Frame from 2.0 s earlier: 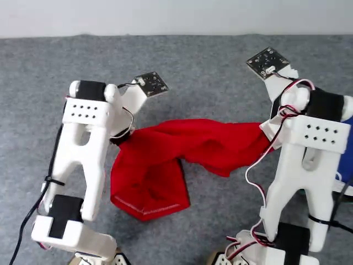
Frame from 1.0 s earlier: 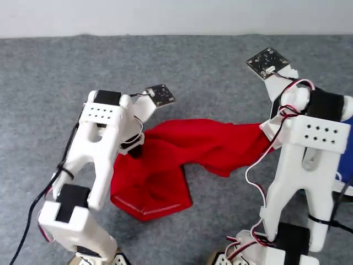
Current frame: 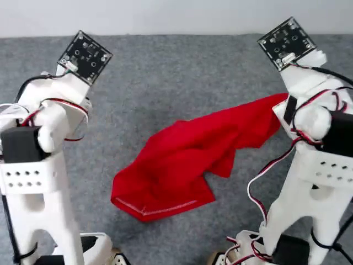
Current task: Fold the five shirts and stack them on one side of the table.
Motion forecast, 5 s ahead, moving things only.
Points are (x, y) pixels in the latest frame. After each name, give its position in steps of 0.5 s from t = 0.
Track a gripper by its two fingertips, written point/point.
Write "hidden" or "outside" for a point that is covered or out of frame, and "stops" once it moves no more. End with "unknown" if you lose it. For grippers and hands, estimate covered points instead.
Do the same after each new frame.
red t-shirt: (192, 159) (185, 165) (185, 166) (185, 166) (185, 166) (183, 163) (176, 135) (171, 120) (174, 120) (182, 148) (172, 159)
left gripper: (66, 130)/(72, 131) (127, 171)/(138, 173) (148, 178)/(161, 184) (152, 178)/(165, 183) (161, 176)/(166, 177) (138, 166)/(142, 167) (78, 113)/(83, 110) (47, 68)/(49, 76) (19, 58)/(20, 70) (0, 94)/(0, 104) (52, 97)/(54, 106)
right gripper: (287, 112)/(291, 108) (264, 134)/(268, 130) (261, 138)/(265, 135) (261, 138)/(265, 135) (261, 138)/(265, 135) (264, 133)/(269, 130) (284, 99)/(288, 95) (289, 45)/(297, 37) (312, 29)/(319, 20) (352, 63)/(352, 55) (274, 75)/(277, 66)

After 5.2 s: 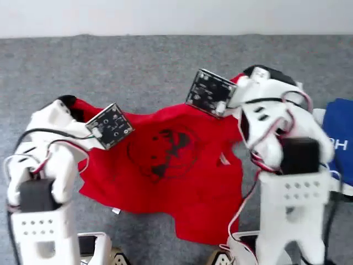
red t-shirt: (168, 164) (167, 153) (168, 135) (169, 141) (170, 146) (171, 152) (172, 157) (172, 158) (172, 160) stops
left gripper: (73, 98)/(75, 107) (83, 84)/(84, 93) (88, 47)/(90, 55) (92, 76)/(94, 81) (95, 104)/(98, 107) (96, 132)/(100, 133) (91, 154)/(95, 155) (82, 154)/(87, 156) (73, 155)/(79, 157) (65, 153)/(77, 155) (110, 167)/(121, 171)
right gripper: (242, 79)/(247, 70) (226, 57)/(230, 48) (229, 35)/(234, 26) (232, 61)/(237, 54) (235, 87)/(240, 82) (234, 119)/(239, 115) (229, 154)/(234, 150) (228, 169)/(234, 166) (227, 185)/(234, 181) (232, 191)/(244, 185) (273, 186)/(284, 181)

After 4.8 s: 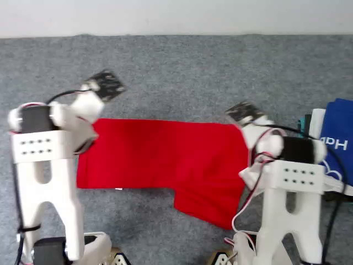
red t-shirt: (172, 162) (172, 162) (172, 162) (172, 162) (172, 161) (170, 159) (166, 155) stops
left gripper: (74, 151)/(85, 153) (164, 190)/(174, 197) (180, 203)/(189, 214) (196, 216)/(205, 231) (201, 212)/(205, 217) (202, 202)/(206, 206) (197, 177)/(201, 181) (193, 164)/(197, 167) (181, 147)/(189, 154) (196, 159)/(201, 163) (183, 157)/(188, 161)
right gripper: (251, 182)/(263, 177) (305, 190)/(316, 188) (312, 200)/(322, 198) (320, 210)/(329, 209) stops

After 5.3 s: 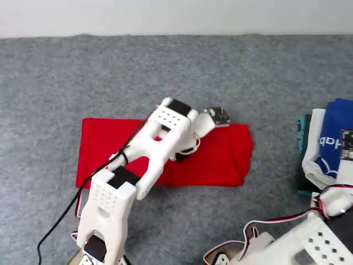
red t-shirt: (165, 153) (165, 153) (165, 153) (165, 153) (165, 153) (161, 153) (157, 152) (162, 151) (186, 152) (198, 153) (201, 154)
left gripper: (175, 156)/(180, 159) (189, 160)/(193, 163) (152, 144)/(157, 146) (102, 134)/(111, 135) (81, 153)/(99, 155) (78, 152)/(93, 154) (80, 147)/(88, 149) (99, 139)/(104, 141) (161, 146)/(166, 149) (201, 154)/(206, 157) (203, 146)/(210, 149)

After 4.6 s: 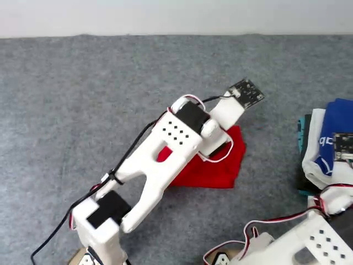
left gripper: (207, 154)/(212, 157) (203, 144)/(210, 148) (197, 137)/(205, 141) (202, 155)/(207, 158) (218, 176)/(223, 180) (196, 151)/(201, 154) (213, 172)/(218, 175) (212, 169)/(216, 172) (203, 161)/(208, 163) (217, 184)/(222, 187) (220, 189)/(225, 192)

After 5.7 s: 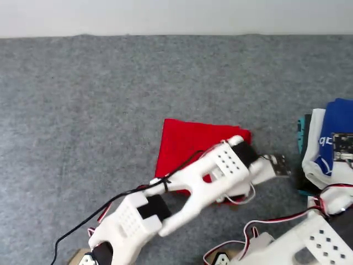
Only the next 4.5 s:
left gripper: (224, 196)/(229, 200) (176, 153)/(182, 155) (102, 133)/(108, 135) (53, 134)/(58, 136) (44, 136)/(50, 137) (44, 136)/(50, 137) (44, 136)/(50, 137) (45, 138)/(51, 139) stops
right gripper: (317, 211)/(325, 210) (298, 204)/(306, 203) (265, 178)/(272, 176) (242, 154)/(249, 152) (237, 147)/(243, 145) (234, 137)/(240, 135) (232, 130)/(238, 128) (228, 139)/(234, 138) (227, 164)/(234, 162) (232, 185)/(239, 183)

